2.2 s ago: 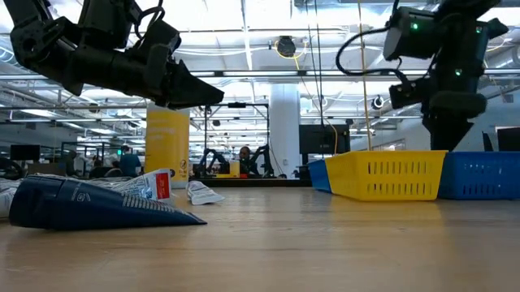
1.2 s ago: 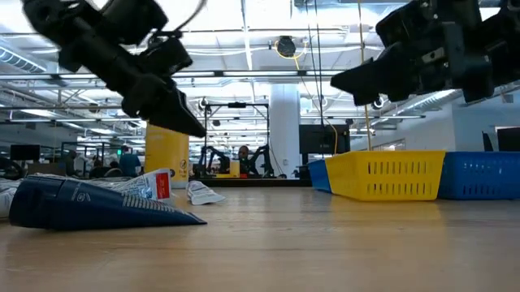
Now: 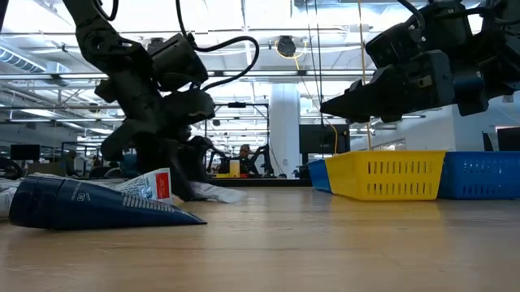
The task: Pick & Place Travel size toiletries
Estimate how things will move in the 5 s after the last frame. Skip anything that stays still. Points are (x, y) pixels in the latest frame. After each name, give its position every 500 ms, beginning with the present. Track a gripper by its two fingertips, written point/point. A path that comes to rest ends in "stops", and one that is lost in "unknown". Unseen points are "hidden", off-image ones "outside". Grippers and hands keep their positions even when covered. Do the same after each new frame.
small white crumpled tube: (216, 193) (242, 163) (257, 151) (256, 189) (258, 191) (259, 179) (266, 163) (281, 159) (302, 153) (322, 147) (335, 144)
robot's left gripper: (204, 200)/(187, 204) (228, 181)/(226, 181) (258, 145)/(257, 144) (247, 161)/(247, 161) (248, 203)/(242, 207) (249, 176)/(248, 177) (258, 161)/(257, 161) (267, 147)/(267, 146) (263, 129)/(264, 126) (222, 136)/(230, 139) (224, 134)/(232, 137)
robot's right gripper: (330, 103)/(324, 106) (328, 103)/(323, 107) (286, 105)/(283, 108) (274, 158)/(274, 155) (275, 154)/(273, 152) (276, 155)/(275, 154) (276, 156)/(277, 154) (274, 154)/(275, 152) (275, 153)/(275, 153) (307, 120)/(308, 121) (343, 156)/(345, 156)

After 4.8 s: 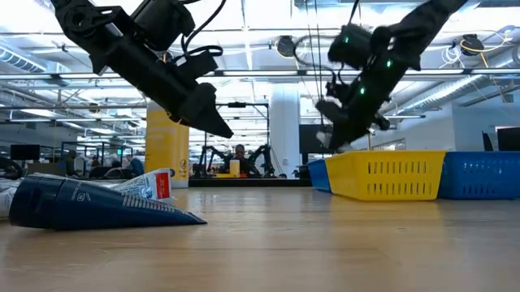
round black compact in plastic wrap: (88, 190) (88, 190) (88, 190) (88, 190) (88, 190) (88, 190) (89, 190) (92, 189) (106, 183) (162, 155) (219, 128)
white and red toothpaste tube: (132, 191) (132, 191) (132, 191) (132, 191) (132, 191) (132, 191) (136, 191) (146, 193) (154, 194) stops
robot's left gripper: (224, 134)/(232, 136) (224, 135)/(232, 137) (223, 136)/(231, 138) (222, 137)/(230, 139) (214, 130)/(219, 134) (136, 106)/(128, 97) (95, 150)/(47, 162) (110, 194)/(91, 207) (151, 163)/(151, 163) (232, 80)/(232, 80) (238, 76)/(238, 75)
robot's right gripper: (337, 145)/(339, 145) (344, 165)/(346, 165) (349, 167)/(351, 167) (331, 154)/(339, 155) (291, 120)/(294, 119) (295, 123)/(294, 120) (305, 124)/(302, 122) (304, 123)/(301, 121) (303, 114)/(299, 113) (288, 101)/(276, 104) (254, 109)/(253, 109)

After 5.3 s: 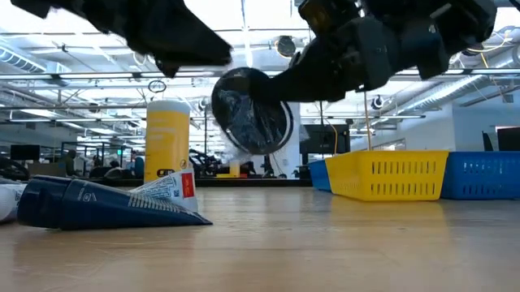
round black compact in plastic wrap: (253, 112) (309, 77) (396, 87) (449, 133) (471, 165) hidden hidden hidden hidden hidden hidden
robot's left gripper: (232, 59)/(230, 52) (172, 71)/(173, 68) (170, 107)/(174, 106) (171, 106)/(174, 105) (171, 106)/(174, 105) (171, 107)/(175, 105) (176, 112)/(180, 110) (177, 110)/(181, 108) (179, 107)/(183, 105) (209, 62)/(213, 55) (232, 43)/(232, 41)
robot's right gripper: (259, 95)/(259, 96) (308, 60)/(308, 62) (397, 74)/(398, 76) (435, 118)/(437, 119) (451, 149)/(457, 151) (446, 120)/(456, 129) (455, 116)/(459, 120) (460, 157)/(460, 157) (391, 104)/(391, 104) (372, 68)/(372, 68) (364, 105)/(364, 105)

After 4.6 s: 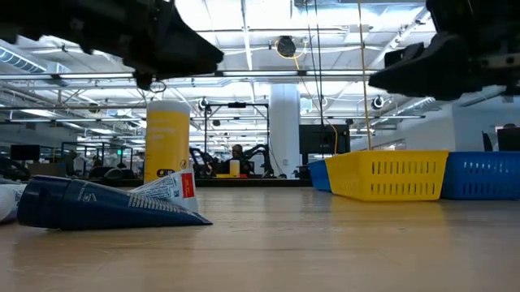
flat black item in plastic wrap: hidden hidden hidden hidden (179, 151) (210, 171) (247, 194) (269, 208) stops
small navy DSC tube: hidden hidden hidden hidden (177, 135) (199, 129) (225, 123) (241, 119) (262, 116) (324, 117) (389, 130)
robot's left gripper: (219, 65)/(224, 56) (207, 54)/(204, 52) (47, 143)/(24, 145) (32, 205)/(4, 214) (170, 163)/(169, 163) (235, 110)/(234, 107) (241, 123)/(240, 119) (248, 123)/(247, 120) (259, 116)/(256, 101) (241, 145)/(248, 134) (239, 143)/(247, 136)
robot's right gripper: (370, 78)/(369, 78) (364, 104)/(363, 104) (364, 104)/(363, 104) (364, 104)/(363, 104) (360, 106)/(360, 106) (331, 95)/(322, 88) (291, 86)/(281, 73) (272, 106)/(269, 98) (280, 124)/(280, 124) (364, 87)/(364, 87) (399, 116)/(399, 116)

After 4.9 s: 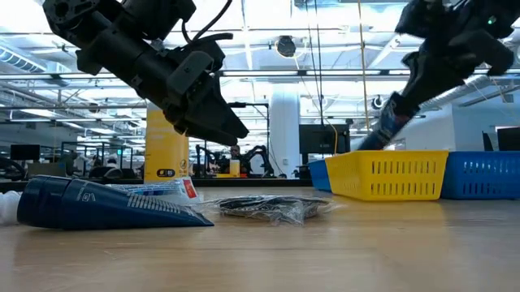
small navy DSC tube: (388, 126) (396, 148) (394, 150) (392, 156) (392, 161) hidden hidden hidden hidden hidden hidden
white and red toothpaste tube: (152, 194) (152, 194) (152, 194) (152, 194) (152, 194) (152, 194) (152, 194) (151, 195) (151, 197) (157, 188) (192, 137)
robot's left gripper: (239, 143)/(247, 136) (239, 143)/(247, 136) (238, 144)/(246, 136) (239, 144)/(247, 136) (238, 144)/(246, 136) (237, 145)/(245, 138) (243, 127)/(244, 117) (172, 155)/(169, 161) (182, 162)/(181, 149) (188, 207)/(183, 199) (183, 205)/(182, 205)
robot's right gripper: (398, 104)/(398, 104) (399, 134)/(399, 134) (396, 136)/(396, 136) (395, 126)/(395, 126) (365, 134)/(359, 135) (343, 78)/(334, 79) (337, 71)/(323, 70) (304, 97)/(297, 93) (305, 101)/(298, 96) stops

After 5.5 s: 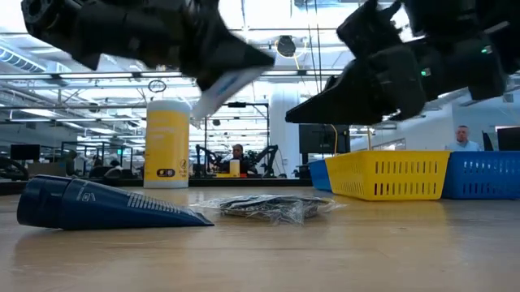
flat black item in plastic wrap: (269, 208) (269, 208) (269, 208) (269, 208) (269, 208) (269, 208) (269, 208) (269, 208) (269, 208) (265, 204) (260, 200)
white and red toothpaste tube: (227, 86) (238, 72) (248, 59) (273, 76) (307, 114) (334, 145) (331, 155) hidden hidden hidden hidden
robot's left gripper: (274, 63)/(274, 62) (290, 1)/(290, 0) outside (263, 12)/outside (228, 136)/(236, 136) (231, 160)/(239, 164) (231, 161)/(239, 164) (231, 160)/(239, 164) (233, 174)/(236, 175) (233, 175)/(226, 170) (240, 210)/(238, 209)
robot's right gripper: (294, 117)/(293, 117) (270, 40)/(269, 58) (255, 21)/(255, 27) (285, 88)/(285, 89) (334, 132)/(335, 132) (335, 142)/(337, 142) (326, 136)/(332, 138) (294, 75)/(294, 80) (337, 138)/(314, 133) (328, 218)/(294, 186) (294, 186)/(283, 169)

